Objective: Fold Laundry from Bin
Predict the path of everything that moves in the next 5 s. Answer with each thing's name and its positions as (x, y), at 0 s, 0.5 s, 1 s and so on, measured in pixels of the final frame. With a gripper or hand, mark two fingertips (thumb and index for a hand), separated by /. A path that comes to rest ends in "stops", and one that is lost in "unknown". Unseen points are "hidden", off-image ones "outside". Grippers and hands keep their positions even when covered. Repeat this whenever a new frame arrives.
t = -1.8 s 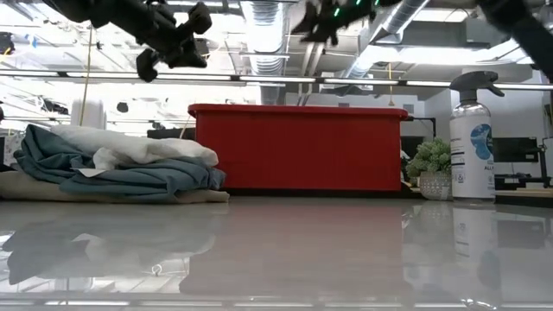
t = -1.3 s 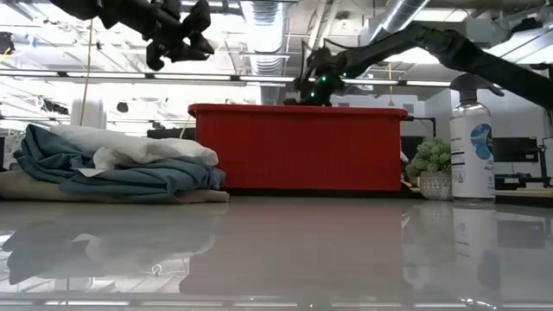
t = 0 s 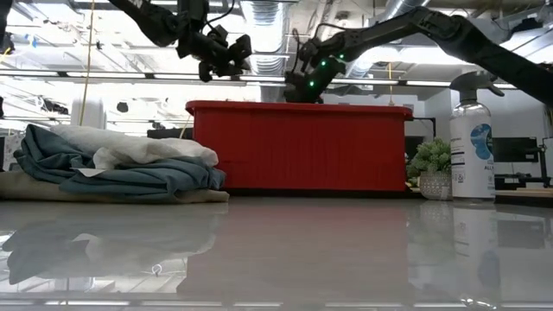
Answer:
hand on the left: outside outside outside outside (114, 20)/(199, 8) (124, 56)/(217, 45) (134, 92)/(235, 83) (93, 143)/(207, 136) (117, 130)/(168, 108) outside outside
robot's left gripper: (244, 71)/(250, 68) (273, 85)/(278, 82) (286, 112)/(290, 109) (286, 114)/(290, 111) (287, 119)/(291, 116) (298, 127)/(301, 126) (305, 156)/(307, 155) (301, 178)/(302, 177) (301, 187)/(301, 187) (290, 115)/(290, 115) (273, 9)/(273, 9)
robot's right gripper: (280, 118)/(289, 117) (297, 88)/(307, 89) (320, 112)/(323, 115) (316, 117)/(314, 121) (312, 117)/(308, 121) (313, 82)/(313, 83) (338, 75)/(340, 79) (342, 77)/(342, 80) (342, 77)/(343, 80) (337, 77)/(339, 79) (336, 57)/(339, 59)

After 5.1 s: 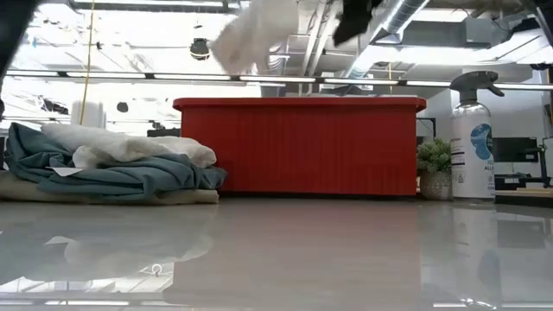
white cloth napkin with tag: (257, 31) (206, 9) (264, 48) (207, 30) (253, 18) (276, 8) (271, 5) (273, 8) (276, 10) (318, 65) (350, 108)
robot's left gripper: outside outside outside outside outside outside outside outside outside outside (257, 74)/(266, 59)
robot's right gripper: (330, 39)/(332, 46) outside/(344, 7) (349, 46)/(341, 63) (333, 110)/(334, 110) outside/(341, 3) outside outside outside outside outside outside

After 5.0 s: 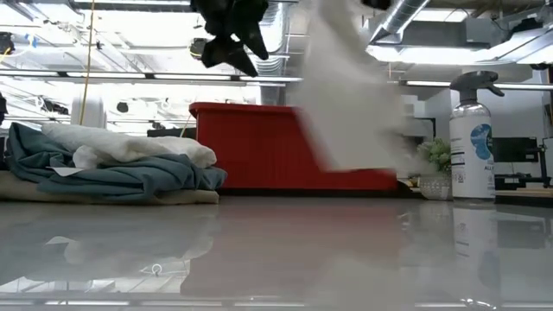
white cloth napkin with tag: (350, 108) (310, 159) (298, 182) (311, 156) (304, 149) (289, 134) (288, 128) (294, 103) (293, 80) (295, 71) (302, 61)
robot's left gripper: (257, 74)/(266, 59) (203, 60)/(213, 49) (214, 43)/(222, 23) (191, 86)/(202, 66) (249, 41)/(262, 24) (264, 90)/(276, 101) (269, 118)/(270, 137) (258, 129)/(255, 154) (259, 100)/(264, 123) (251, 77)/(256, 100) (250, 85)/(255, 105)
robot's right gripper: outside (329, 95)/(330, 95) (388, 156)/(389, 157) (343, 82)/(344, 83) (316, 56)/(316, 57) (299, 50)/(299, 50) (298, 44)/(298, 45) (293, 13)/(293, 14) outside outside outside

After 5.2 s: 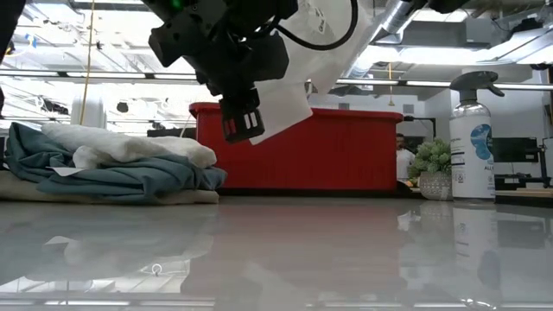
white cloth napkin with tag: (304, 56) (307, 50) (262, 33) (297, 95) (375, 167) (382, 173) stops
robot's left gripper: (250, 89)/(253, 100) (262, 65)/(262, 65) outside (200, 34)/(200, 34) (231, 95)/(231, 95) (309, 130)/(312, 129) (327, 170)/(337, 174) (320, 182)/(323, 183) (322, 181)/(322, 181) (320, 197)/(320, 197) (316, 204)/(316, 204)
robot's right gripper: outside outside outside (308, 46)/(308, 47) (410, 118)/(410, 118) (403, 125)/(404, 126) (405, 120)/(409, 124) (400, 119)/(404, 123) (398, 118)/(401, 122) (394, 119)/(397, 122) (392, 115)/(395, 119)

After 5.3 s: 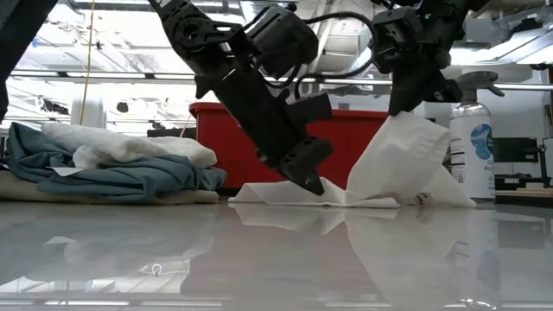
white cloth napkin with tag: (380, 174) (380, 174) (381, 175) (401, 190) (416, 194) (419, 194) (412, 194) (378, 195) (368, 194) stops
robot's left gripper: (322, 191)/(322, 191) (324, 187)/(324, 187) (326, 204)/(326, 204) (318, 228)/(318, 228) (298, 232)/(298, 232) (298, 232)/(298, 232) (297, 233)/(297, 234) (296, 243)/(296, 243) (338, 124)/(338, 124) (358, 165)/(358, 165) (360, 190)/(360, 190)
robot's right gripper: (390, 114)/(393, 118) (390, 114)/(393, 117) (391, 112)/(394, 116) (392, 118)/(395, 122) (425, 126)/(426, 129) (433, 193)/(433, 193) (429, 213)/(429, 213) (400, 205)/(400, 206) (382, 200)/(382, 200) stops

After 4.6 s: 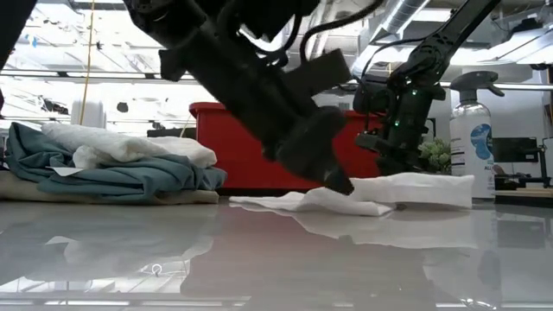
white cloth napkin with tag: (367, 194) (368, 195) (376, 198) (388, 202) (393, 204) (393, 204) (393, 204) (389, 207) (372, 209) (372, 209) (347, 215)
robot's left gripper: (353, 184)/(353, 184) (357, 202)/(357, 202) (331, 256)/(331, 256) (249, 221)/(249, 221) (375, 120)/(375, 120) (378, 173)/(378, 173) (357, 213)/(357, 213) (316, 274)/(316, 274) (256, 263)/(256, 263) (258, 261)/(258, 261) (247, 266)/(247, 266)
robot's right gripper: (381, 200)/(382, 200) (380, 199)/(381, 199) (381, 199)/(382, 200) (381, 199)/(382, 200) (381, 193)/(382, 193) (376, 141)/(377, 142) (399, 194)/(399, 194) (393, 195)/(393, 196) (365, 144)/(365, 144) (394, 186)/(394, 186) (399, 222)/(399, 222)

